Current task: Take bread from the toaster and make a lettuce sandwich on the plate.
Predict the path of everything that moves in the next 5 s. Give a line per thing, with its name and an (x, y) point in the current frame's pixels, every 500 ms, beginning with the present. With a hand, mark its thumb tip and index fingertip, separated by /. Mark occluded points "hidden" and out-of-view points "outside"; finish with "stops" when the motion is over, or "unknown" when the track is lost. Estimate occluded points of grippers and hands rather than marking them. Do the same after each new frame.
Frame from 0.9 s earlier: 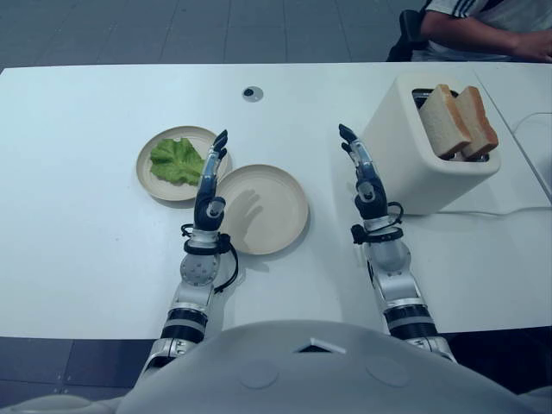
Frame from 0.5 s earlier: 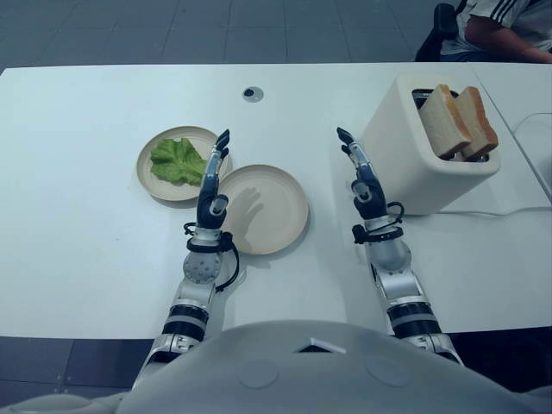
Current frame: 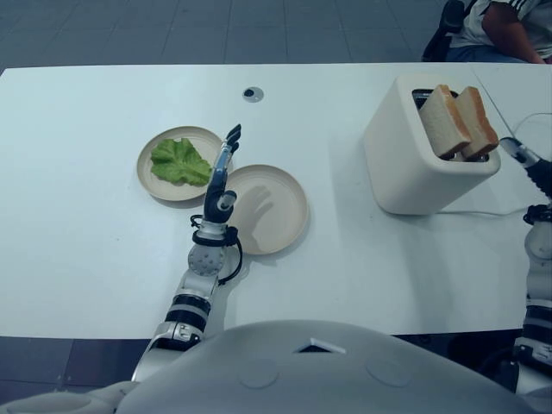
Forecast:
slice of white bread: (473, 124) (470, 112) (474, 110) (483, 112) (425, 118) (289, 195) (274, 214) (269, 212) (273, 209) (280, 206) (287, 201)
slice of white bread: (443, 122) (444, 121) (449, 121) (452, 122) (453, 122) stops
green lettuce leaf: (179, 162) (179, 162) (179, 162) (179, 162) (179, 162) (179, 162) (179, 161) (183, 160) (224, 173) (274, 191) (289, 200)
larger beige plate: (259, 210) (259, 210) (259, 210) (259, 210) (259, 210) (254, 212) (256, 212) (268, 211) (275, 207) (281, 202) (286, 200)
left robot hand: (231, 196)/(240, 125) (228, 204)/(238, 129) (228, 206)/(238, 131) (231, 207)/(242, 132) (208, 207)/(213, 126) (187, 180)/(162, 114) (195, 180)/(170, 134) (202, 183)/(183, 146) (236, 194)/(227, 163) (277, 208)/(281, 182) (278, 229)/(283, 182)
right robot hand: (502, 141)/(550, 99) (473, 145)/(495, 123) (478, 139)/(499, 120) (491, 130)/(511, 114) (452, 127)/(468, 107) (308, 180)/(313, 163) (290, 197)/(293, 181) (296, 208)/(292, 167) (305, 199)/(301, 146) (318, 183)/(315, 124) (409, 149)/(430, 79)

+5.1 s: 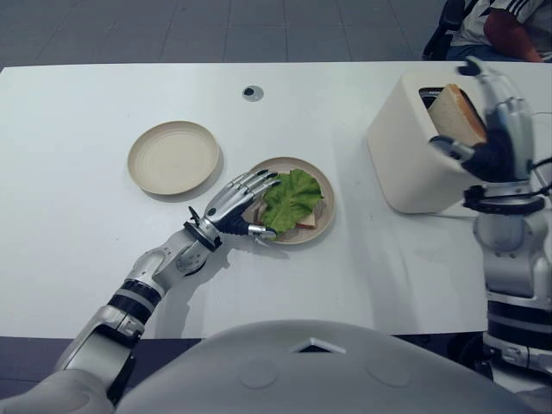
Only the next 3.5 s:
slice of white bread: (456, 122) (455, 113) (356, 160) (280, 194) (293, 179) (288, 190) (286, 188) (288, 182)
left robot hand: (276, 234)/(280, 181) (260, 218)/(258, 158) (260, 229)/(261, 155) (265, 240)/(269, 160) (288, 249)/(299, 198) (280, 242)/(289, 208) (259, 220)/(267, 202) (266, 239)/(267, 228)
right robot hand: (431, 141)/(458, 69) (456, 131)/(481, 115) (370, 158)/(383, 143) (302, 176)/(306, 162) (312, 160)/(318, 145) (312, 172)/(315, 159) (326, 189)/(319, 176) (298, 274)/(287, 261)

